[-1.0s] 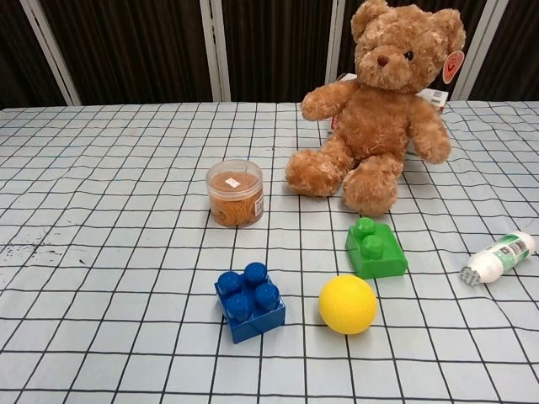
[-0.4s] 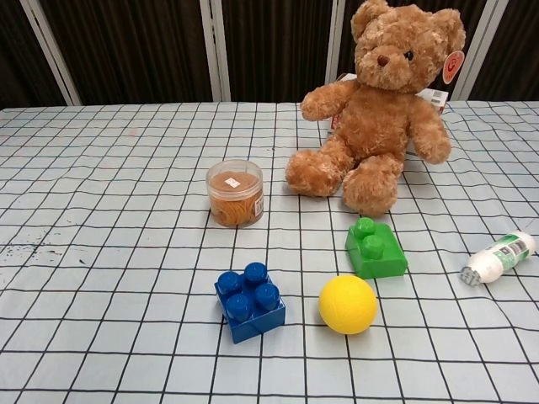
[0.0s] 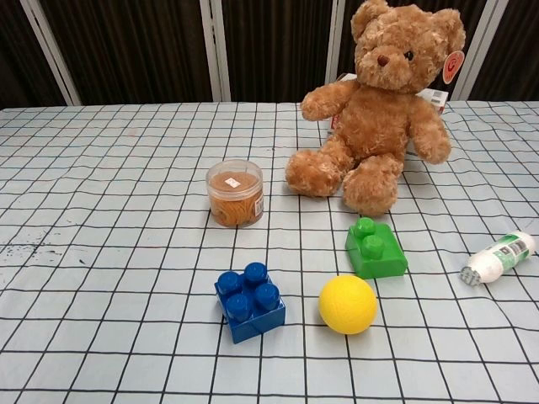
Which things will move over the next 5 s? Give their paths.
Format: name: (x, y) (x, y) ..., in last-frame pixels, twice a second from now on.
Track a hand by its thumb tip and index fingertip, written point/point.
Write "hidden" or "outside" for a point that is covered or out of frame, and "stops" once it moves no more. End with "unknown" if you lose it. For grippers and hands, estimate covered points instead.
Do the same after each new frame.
robot hand: outside outside (518, 175)/(524, 127) (462, 160)/(472, 134) (440, 147)/(457, 127) (427, 154)/(444, 138) (412, 152)/(431, 135) (420, 144)/(438, 130) (424, 151)/(444, 140) (425, 138)/(444, 128) (425, 142)/(445, 131)

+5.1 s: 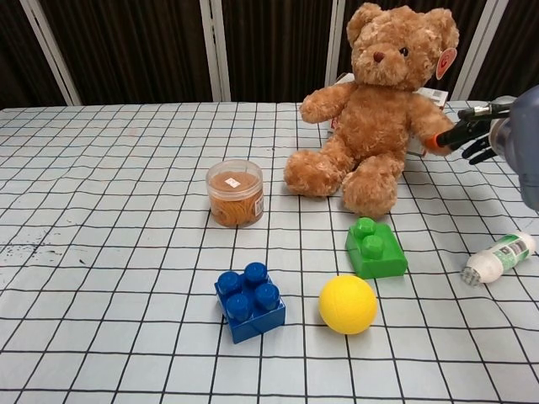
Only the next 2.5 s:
robot hand: (425, 143)/(446, 131) (433, 149)/(451, 136) (435, 141)/(451, 129) (452, 146)/(467, 132) (494, 159)/(504, 141) outside

